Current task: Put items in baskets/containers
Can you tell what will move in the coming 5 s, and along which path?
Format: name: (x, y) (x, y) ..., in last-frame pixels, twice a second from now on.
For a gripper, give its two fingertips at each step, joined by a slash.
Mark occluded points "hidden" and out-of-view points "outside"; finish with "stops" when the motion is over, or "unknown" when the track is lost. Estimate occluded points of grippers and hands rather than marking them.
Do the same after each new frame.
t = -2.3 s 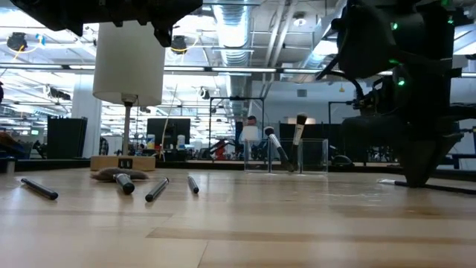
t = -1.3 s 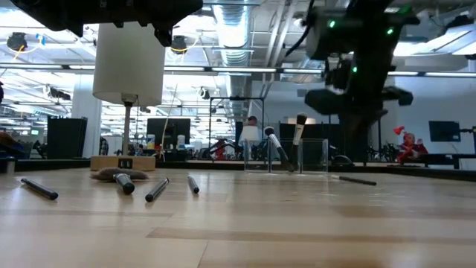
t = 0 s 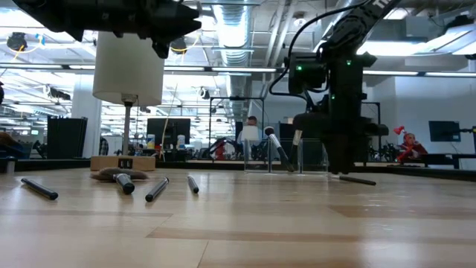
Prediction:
thin black makeup brush: (353, 180) (355, 180) (363, 177) (356, 155) (339, 108) (329, 99) (322, 114) (315, 129) (312, 136) (314, 141) (306, 149)
robot's left gripper: (201, 25)/(198, 16) (201, 26)/(198, 17) (200, 28)/(198, 20) (200, 26)/(198, 18) (200, 28)/(198, 20) (201, 34)/(200, 28) (201, 35)/(200, 29) (201, 38)/(200, 32) (200, 42)/(200, 35) stops
robot's right gripper: (336, 174)/(344, 174) (344, 184)/(351, 184) (353, 184)/(355, 184) (350, 155)/(350, 155) (334, 96)/(334, 97) (323, 77)/(323, 77) (312, 108)/(312, 108) (308, 124)/(308, 125) (307, 125)/(309, 126) (318, 125)/(321, 127) (292, 128)/(295, 129)

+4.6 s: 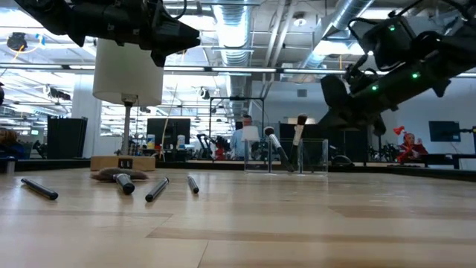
thin black makeup brush: (315, 143) (305, 150) stops
wide makeup brush with silver band: (296, 142) (289, 144) (288, 144) (285, 145) stops
robot's right gripper: (317, 127)/(320, 129) (286, 123)/(289, 124) (303, 121)/(305, 122) (282, 131)/(283, 132) (281, 98)/(282, 100) (288, 127)/(289, 128) (275, 105)/(278, 106) (281, 90)/(283, 90) (269, 120)/(271, 121) (268, 114)/(270, 115) (273, 114)/(275, 115)

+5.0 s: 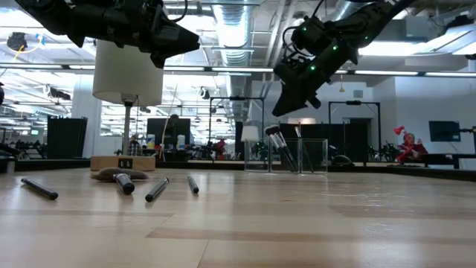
robot's left gripper: (199, 46)/(198, 40) (200, 43)/(199, 37) (200, 42)/(199, 36) (200, 41)/(199, 35) (200, 41)/(199, 35) (200, 33)/(198, 25) (195, 16)/(191, 4) (190, 5)/outside (193, 11)/outside (193, 14)/(188, 3) (187, 11)/outside
robot's right gripper: (273, 114)/(275, 115) (278, 128)/(280, 129) (273, 123)/(275, 124) (274, 115)/(276, 116) (299, 102)/(301, 104) (360, 83)/(365, 88) outside outside outside outside outside

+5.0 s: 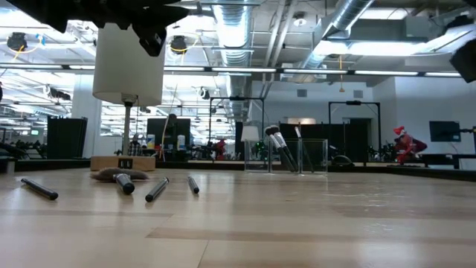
robot's left gripper: (187, 11)/outside (184, 14)/outside outside outside (191, 37)/(189, 25) (188, 26)/(187, 13) (185, 38)/(188, 25) (223, 83)/(232, 73) (230, 129)/(243, 120) (228, 105)/(242, 98) (202, 141)/(217, 139)
robot's right gripper: outside (448, 144)/(449, 148) (297, 134)/(302, 138) (295, 129)/(299, 128) (353, 108)/(355, 107) (361, 117)/(363, 118) (383, 146)/(381, 144) (395, 142)/(392, 140) (395, 121)/(390, 121) (383, 100)/(378, 100) (389, 103)/(383, 103)

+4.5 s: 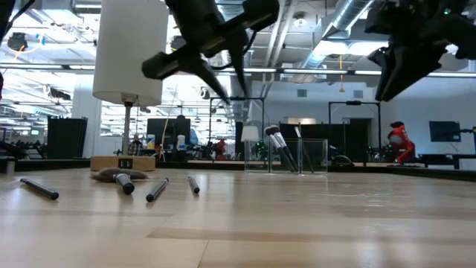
thin black makeup brush: (193, 185) (193, 185) (193, 185) (193, 185) (193, 185) (193, 185) (190, 185) (186, 185) (190, 175) (224, 126) (258, 94)
robot's left gripper: (228, 105)/(242, 98) (202, 141)/(217, 139) (192, 143)/(207, 141) (180, 167)/(196, 165) (182, 175)/(198, 173) (181, 177)/(197, 175) (186, 177)/(193, 176) (184, 184)/(191, 184) (186, 184)/(188, 184) (219, 123)/(220, 123) (254, 82)/(255, 82)
robot's right gripper: (383, 100)/(378, 100) (389, 103)/(383, 103) (398, 100)/(390, 100) (407, 97)/(398, 97) (407, 97)/(398, 97) (407, 96)/(398, 97) (409, 96)/(400, 97) (410, 96)/(401, 97) (412, 96)/(403, 97) (412, 96)/(403, 97) (376, 84)/(369, 86)

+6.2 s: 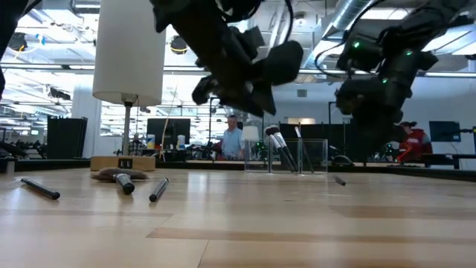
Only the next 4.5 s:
thin black makeup brush: (339, 180) (341, 180) (340, 180) (336, 180) (336, 179) (335, 179) (310, 141) (289, 101) (299, 112) (307, 124)
robot's left gripper: (265, 113)/(275, 111) (279, 74)/(286, 72) (242, 14)/(243, 5) (209, 4)/outside outside stops
robot's right gripper: (355, 156)/(359, 161) (347, 163)/(353, 165) (333, 160)/(342, 163) (328, 180)/(339, 181) (334, 183)/(344, 183) (338, 183)/(339, 183) (329, 173)/(329, 173) (292, 104)/(292, 104) (302, 108)/(302, 108) (306, 133)/(307, 133)

